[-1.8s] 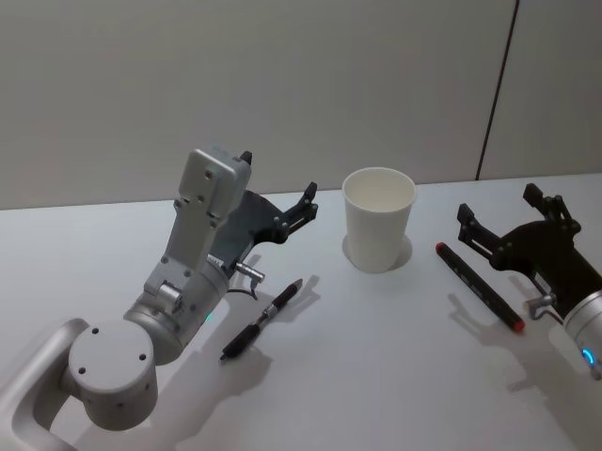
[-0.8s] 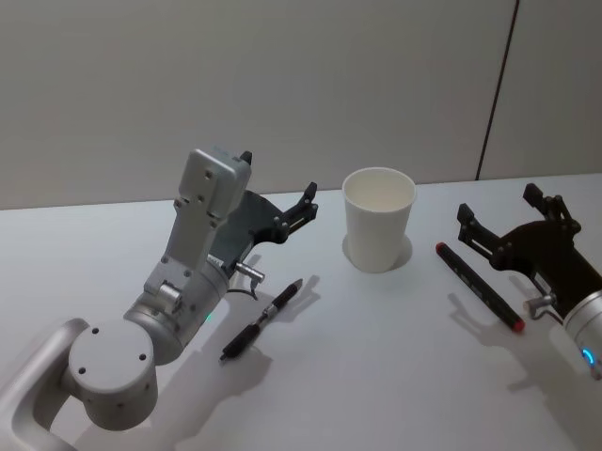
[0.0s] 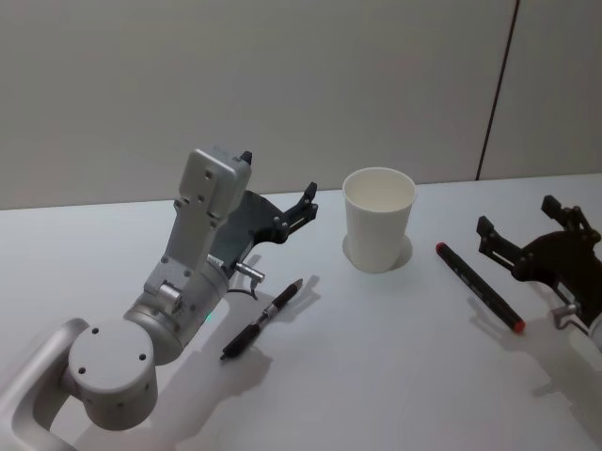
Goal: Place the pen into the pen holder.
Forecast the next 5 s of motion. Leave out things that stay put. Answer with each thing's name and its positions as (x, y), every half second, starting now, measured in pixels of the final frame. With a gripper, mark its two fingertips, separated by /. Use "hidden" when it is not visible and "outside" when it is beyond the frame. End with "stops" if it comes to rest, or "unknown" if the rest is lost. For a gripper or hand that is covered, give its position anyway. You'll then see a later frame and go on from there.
robot's right gripper: (481, 221)/(544, 200) (490, 235)/(553, 214) (475, 245)/(535, 225) (459, 261)/(516, 239) (453, 273)/(509, 251) (446, 283)/(501, 262) (444, 285)/(498, 264) (443, 284)/(497, 266) (442, 283)/(496, 268) (448, 280)/(489, 269) (450, 278)/(487, 269)

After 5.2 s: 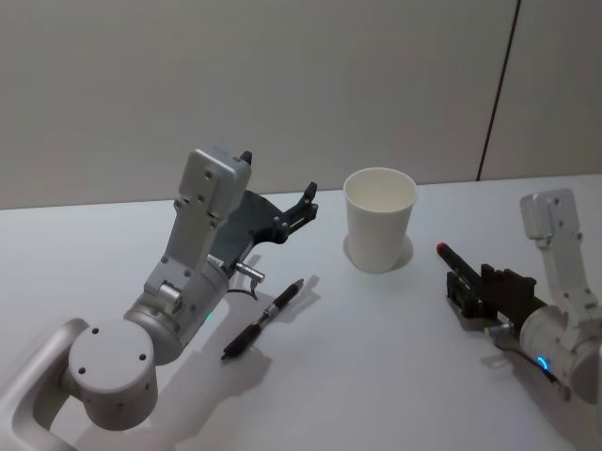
black marker with red ends: (480, 287) (477, 287) (474, 274) (473, 232) (470, 179) (457, 110) (428, 85) (401, 89) (375, 99) (361, 111) (353, 121)
robot's right gripper: (451, 277)/(482, 269) (461, 274)/(472, 271) (460, 267)/(471, 264) (462, 229)/(473, 225) (464, 172)/(476, 168) (452, 104)/(465, 99) (419, 79)/(431, 73) (387, 87)/(399, 81) (367, 96)/(378, 90) (353, 107)/(364, 101) (345, 118)/(355, 111)

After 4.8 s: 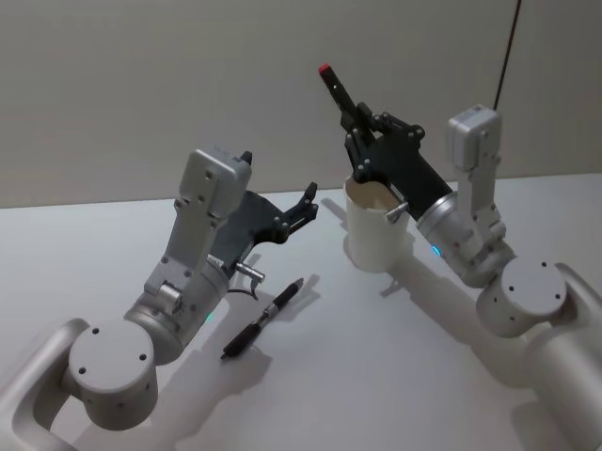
black marker with red ends: (354, 118) (353, 126) (372, 187) (371, 204) (370, 214) stops
robot's right gripper: (347, 114)/(357, 108) (345, 123)/(356, 117) (337, 130)/(363, 115) (329, 138)/(378, 109) (368, 127)/(424, 101) (417, 128)/(477, 107) (428, 140)/(489, 119) (450, 174)/(512, 155) (462, 206)/(526, 186) stops

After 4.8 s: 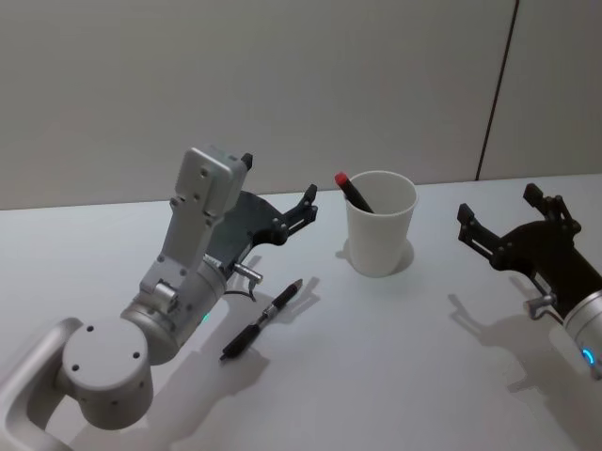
robot's left gripper: (250, 161)/(310, 191) (234, 177)/(292, 208) (219, 215)/(277, 247) (219, 254)/(275, 287) (220, 287)/(274, 321) (230, 297)/(282, 331) (234, 301)/(285, 335) (228, 304)/(280, 335) (224, 308)/(276, 336) stops

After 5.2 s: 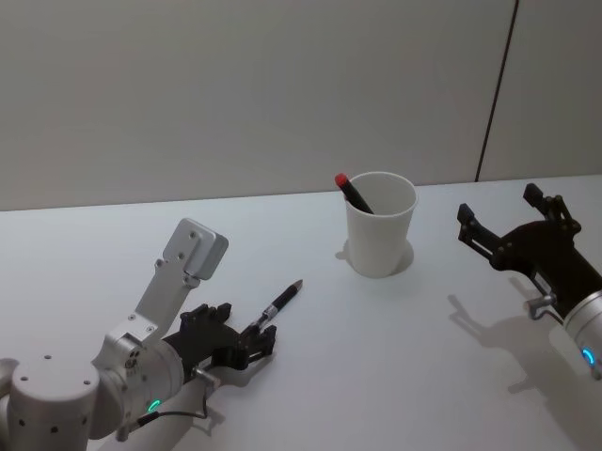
black and silver ballpoint pen: (262, 319) (257, 319) (253, 318) (245, 293) (228, 244) (241, 211) (289, 193) (341, 189) (361, 188) (373, 188) (385, 187)
robot's left gripper: (227, 314)/(269, 337) (238, 321)/(256, 331) (241, 324)/(250, 329) (237, 305)/(246, 309) (213, 252)/(223, 255) (223, 221)/(234, 224) (276, 203)/(286, 208) (330, 200)/(339, 206) (355, 201)/(364, 208) (364, 201)/(373, 208) (366, 201)/(375, 208)
robot's right gripper: (463, 208)/(527, 188) (463, 208)/(527, 188) (463, 208)/(527, 188) (463, 208)/(527, 188) (463, 208)/(527, 188) (463, 208)/(527, 188) (463, 208)/(527, 188) (463, 208)/(527, 188) (463, 208)/(527, 188) (461, 210)/(524, 190) (456, 219)/(514, 203)

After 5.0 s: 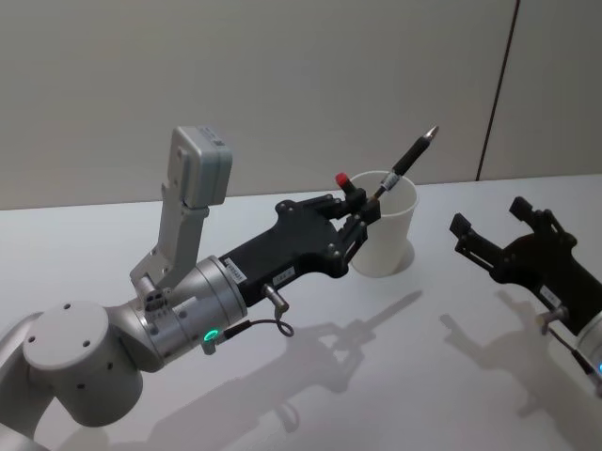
robot's left gripper: (366, 201)/(375, 208) (367, 201)/(376, 208) (367, 201)/(376, 208) (367, 201)/(376, 208) (367, 201)/(376, 208) (367, 201)/(376, 208) (367, 201)/(376, 208) (367, 201)/(376, 208) (367, 201)/(376, 208) (363, 195)/(384, 211) (352, 186)/(398, 222)
robot's right gripper: (456, 219)/(514, 203) (454, 216)/(501, 205) (445, 188)/(478, 187) (435, 160)/(460, 171) (407, 150)/(430, 165) (387, 146)/(409, 162) (380, 149)/(401, 164) (383, 152)/(394, 160) (388, 157)/(391, 159) stops

